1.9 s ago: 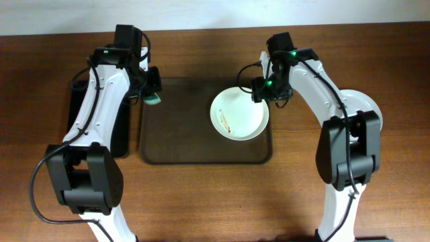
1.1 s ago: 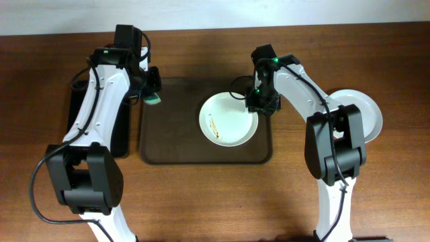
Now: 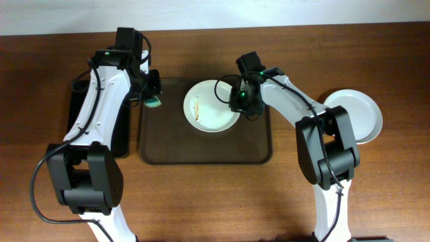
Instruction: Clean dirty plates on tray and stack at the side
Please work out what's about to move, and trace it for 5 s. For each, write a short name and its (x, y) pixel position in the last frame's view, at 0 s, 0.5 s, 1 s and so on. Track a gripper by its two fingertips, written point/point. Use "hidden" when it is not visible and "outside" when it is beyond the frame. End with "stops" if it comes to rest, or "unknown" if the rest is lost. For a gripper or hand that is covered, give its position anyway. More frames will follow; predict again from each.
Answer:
white plate: (212, 106) (208, 106) (207, 107) (205, 106) (205, 109) stops
green sponge: (152, 99) (177, 104) (198, 111) (191, 107) (198, 111) (192, 116) (189, 119) (197, 118) (196, 117) (194, 122) (202, 114)
robot's left gripper: (152, 94)/(152, 94) (178, 97)/(178, 97) (201, 109)/(201, 109) (190, 99)/(190, 99) (199, 121)/(199, 121) (186, 107)/(186, 107) (203, 106)/(203, 106) (191, 130)/(191, 130) (201, 109)/(201, 109) (203, 121)/(203, 121) (206, 106)/(206, 106)

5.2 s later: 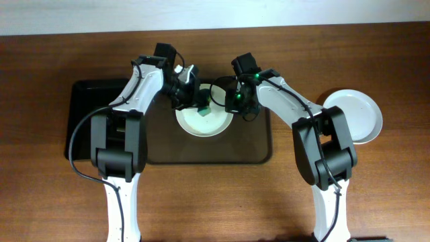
white plate: (204, 110) (205, 110) (204, 109) (204, 109) (205, 110) (205, 110) (204, 110) (211, 105) (230, 89) (245, 77) (253, 71)
green sponge: (203, 109) (196, 118) (187, 112) (186, 111) (198, 114) (196, 113) (186, 111) (181, 105) (163, 94) (153, 87) (153, 87)
robot's left gripper: (208, 105)/(208, 105) (206, 120)/(206, 120) (185, 100)/(185, 100) (182, 102)/(182, 102) (200, 119)/(200, 119) (195, 103)/(195, 103) (194, 116)/(194, 116) (170, 98)/(170, 98) (158, 82)/(158, 82) (153, 81)/(153, 81) (153, 81)/(153, 81)
robot's right gripper: (232, 110)/(232, 110) (232, 110)/(232, 110) (231, 110)/(232, 110) (231, 110)/(232, 110) (232, 110)/(232, 110) (232, 110)/(232, 110) (231, 111)/(231, 111) (231, 111)/(231, 111) (272, 95)/(272, 95) (268, 80)/(269, 80) (273, 76)/(273, 76)

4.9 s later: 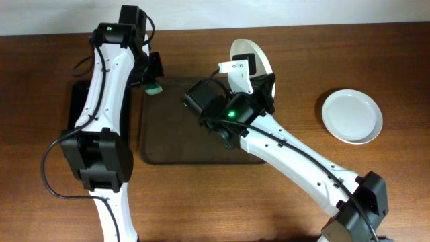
white plate: (253, 71) (253, 71) (249, 75) (249, 75) (248, 75) (246, 84) (264, 99) (345, 94) (358, 118) (350, 114) (350, 114)
green sponge: (153, 87) (153, 87) (153, 87) (153, 87) (153, 87) (153, 87) (153, 87) (153, 87) (152, 87) (148, 90) (133, 104)
robot's left gripper: (153, 81)/(153, 81) (153, 81)/(153, 81) (153, 81)/(153, 81) (153, 81)/(153, 81) (153, 81)/(153, 81) (153, 81)/(153, 81) (153, 82)/(153, 82) (153, 82)/(153, 82) (153, 81)/(153, 81) (137, 81)/(137, 81) (109, 111)/(109, 111)
robot's right gripper: (273, 76)/(273, 76) (272, 76)/(272, 76) (269, 79)/(269, 79) (269, 79)/(269, 79) (269, 79)/(269, 79) (263, 89)/(263, 89) (285, 96)/(285, 96) (386, 117)/(386, 117) (380, 132)/(381, 133) (367, 102)/(383, 116) (313, 91)/(333, 99)

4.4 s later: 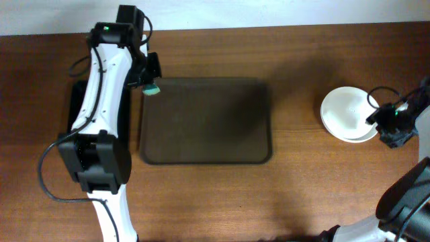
green sponge: (150, 87) (136, 101) (121, 114) (112, 122) stops
robot's left gripper: (151, 82)/(151, 82) (107, 100)/(107, 100) (92, 117)/(115, 116) (81, 80)/(117, 75) (85, 80)/(120, 75) (85, 80)/(121, 75) (85, 80)/(121, 75) (85, 80)/(121, 75) (77, 69)/(115, 64) (93, 134)/(131, 131) (108, 152)/(145, 154)
robot's right gripper: (367, 122)/(380, 136) (313, 90)/(334, 98) (313, 94)/(334, 102) (336, 90)/(373, 100) (378, 144)/outside (344, 123)/(386, 128) (310, 140)/(345, 140) (303, 146)/(335, 145) stops

